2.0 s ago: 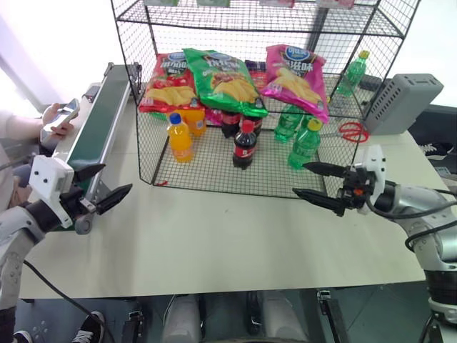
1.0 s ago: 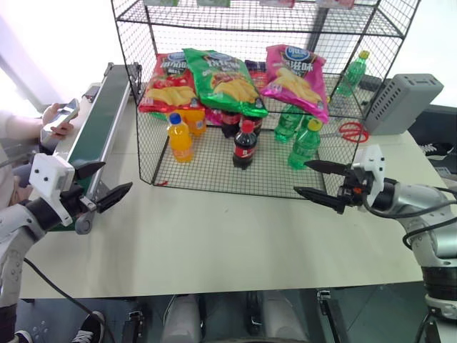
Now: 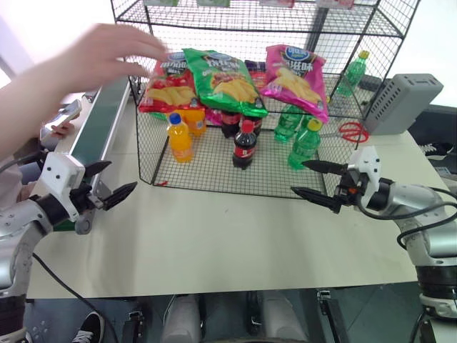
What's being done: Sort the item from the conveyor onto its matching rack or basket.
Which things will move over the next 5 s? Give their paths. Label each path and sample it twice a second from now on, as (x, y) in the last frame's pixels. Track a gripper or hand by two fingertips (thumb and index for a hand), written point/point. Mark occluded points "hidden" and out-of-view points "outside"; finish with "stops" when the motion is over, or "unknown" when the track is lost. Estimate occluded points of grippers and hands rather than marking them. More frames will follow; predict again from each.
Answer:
pink chip bag: (296, 81) (296, 81) (254, 80) (150, 78) (69, 63) (100, 38) (116, 79) (111, 95) (101, 115) (92, 139) (79, 171)
left gripper: (111, 161)/(137, 182) (113, 163)/(138, 184) (113, 164)/(138, 185) (114, 166)/(139, 187) (119, 171)/(142, 193) (124, 177)/(145, 199) (122, 174)/(143, 197) (118, 175)/(139, 199) (97, 182)/(122, 208) (49, 202)/(78, 232) (40, 211)/(63, 241)
right gripper: (301, 163)/(291, 188) (300, 159)/(289, 184) (298, 159)/(288, 184) (298, 159)/(288, 184) (296, 159)/(286, 184) (294, 158)/(284, 184) (292, 159)/(282, 184) (285, 161)/(276, 189) (265, 166)/(259, 198) (241, 164)/(240, 198) (241, 169)/(239, 203)
hand on the right: (150, 74)/(169, 57) (275, 59)/(289, 46) (238, 65)/(252, 55) (144, 63)/(156, 51) (57, 54)/(60, 44) (102, 44)/(104, 36) (126, 69)/(134, 66) (129, 71)/(141, 67) outside outside outside

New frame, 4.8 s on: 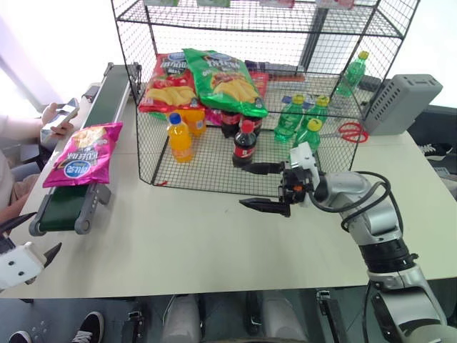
pink chip bag: (85, 156) (69, 193) (66, 184) (74, 167) (147, 183) (187, 190) (198, 188) (245, 161) (318, 114) (328, 84) (322, 72)
left gripper: (37, 212)/(61, 243) (44, 209)/(66, 237) (48, 196)/(63, 211) (64, 174)/(72, 177) (129, 179)/(138, 186) (165, 182)/(174, 190) (174, 179)/(182, 185) (175, 173)/(183, 183) (174, 162)/(183, 181) (182, 155)/(192, 177) (182, 151)/(195, 175)
right gripper: (241, 168)/(239, 201) (240, 170)/(239, 205) (241, 169)/(239, 204) (243, 168)/(241, 202) (248, 174)/(252, 203) (243, 188)/(249, 221) (235, 203)/(238, 224) (265, 187)/(265, 196) (318, 152)/(316, 160) (342, 102)/(338, 109) (341, 81)/(336, 87)

